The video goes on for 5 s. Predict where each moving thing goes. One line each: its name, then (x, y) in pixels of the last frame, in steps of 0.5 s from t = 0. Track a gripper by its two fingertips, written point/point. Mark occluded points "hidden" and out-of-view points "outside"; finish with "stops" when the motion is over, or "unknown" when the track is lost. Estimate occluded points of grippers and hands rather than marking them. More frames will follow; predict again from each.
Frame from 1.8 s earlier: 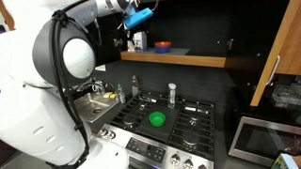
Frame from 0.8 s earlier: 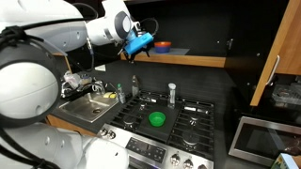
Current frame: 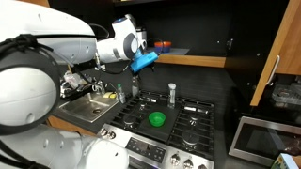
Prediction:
gripper: (153, 71)/(141, 78) (154, 78)/(143, 84) (156, 85)/(144, 91) (155, 83)/(143, 89) (155, 86)/(143, 92) (154, 98)/(142, 103) (153, 107)/(141, 110) (154, 112)/(143, 115) (151, 115)/(140, 118) (154, 119)/(144, 122) (151, 121)/(148, 122)

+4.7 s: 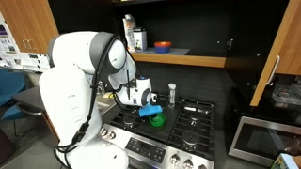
green plastic bowl: (157, 119) (157, 119) (155, 114) (153, 103) (150, 87) (147, 68) (146, 62) (146, 59) (147, 52) (148, 44) (151, 34)
gripper: (153, 121)/(146, 123) (150, 120)/(149, 120) (148, 116)/(148, 116) (146, 107)/(146, 108) (143, 90)/(142, 90) (139, 72)/(139, 73) (138, 64)/(138, 64) (138, 64)/(138, 64) (139, 56)/(138, 57) (140, 47)/(140, 47) (142, 35)/(142, 35)

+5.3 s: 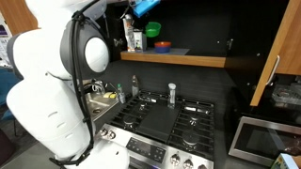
green plastic bowl: (152, 29) (157, 29) (160, 30) (162, 32) (163, 34) (163, 37) (163, 45) stops
gripper: (145, 33)/(145, 33) (150, 32)/(150, 32) (153, 34)/(153, 34) (156, 35)/(155, 35) (156, 37)/(156, 37) (157, 39)/(156, 40) (158, 40)/(155, 42) (159, 36)/(151, 41) (154, 32)/(144, 39) (149, 36)/(139, 43) (146, 47)/(135, 53)

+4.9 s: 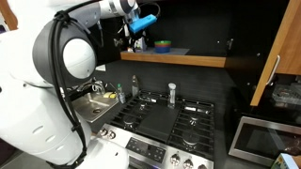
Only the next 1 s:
gripper: (146, 45)/(135, 52) (146, 55)/(133, 61) (150, 70)/(138, 75)

